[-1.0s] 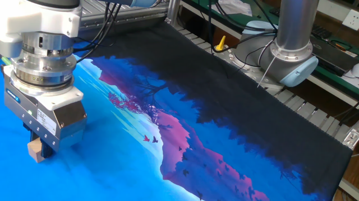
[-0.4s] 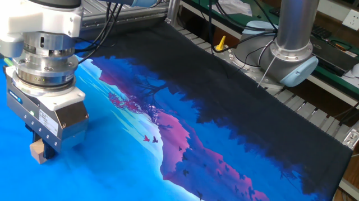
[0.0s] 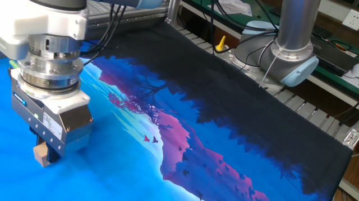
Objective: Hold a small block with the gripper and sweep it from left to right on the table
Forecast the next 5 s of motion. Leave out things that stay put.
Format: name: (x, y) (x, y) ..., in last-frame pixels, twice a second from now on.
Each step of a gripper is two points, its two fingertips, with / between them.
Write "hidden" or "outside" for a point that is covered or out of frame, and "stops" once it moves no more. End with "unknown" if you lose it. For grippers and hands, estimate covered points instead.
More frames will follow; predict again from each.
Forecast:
small wooden block: (43, 155) (49, 157) (54, 161) (60, 166) (68, 172) (77, 178) (86, 188) (92, 195) (101, 199) (105, 200) (106, 200)
gripper: (51, 158)/(44, 151) (57, 160)/(50, 153) (62, 164)/(55, 157) (67, 168)/(60, 161) (76, 174)/(69, 166) (84, 180)/(78, 172) (92, 189)/(85, 180) (100, 199)/(93, 189) outside/(102, 196) outside/(105, 197) outside/(103, 195)

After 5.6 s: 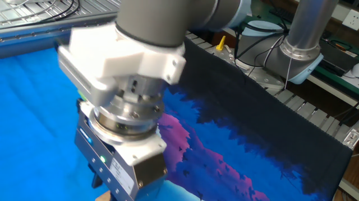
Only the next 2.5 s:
gripper: outside/(100, 187) (98, 179)/(95, 176) (96, 158)/(93, 155) (87, 148)/(84, 146) (62, 141)/(60, 138) (48, 138)/(45, 135)

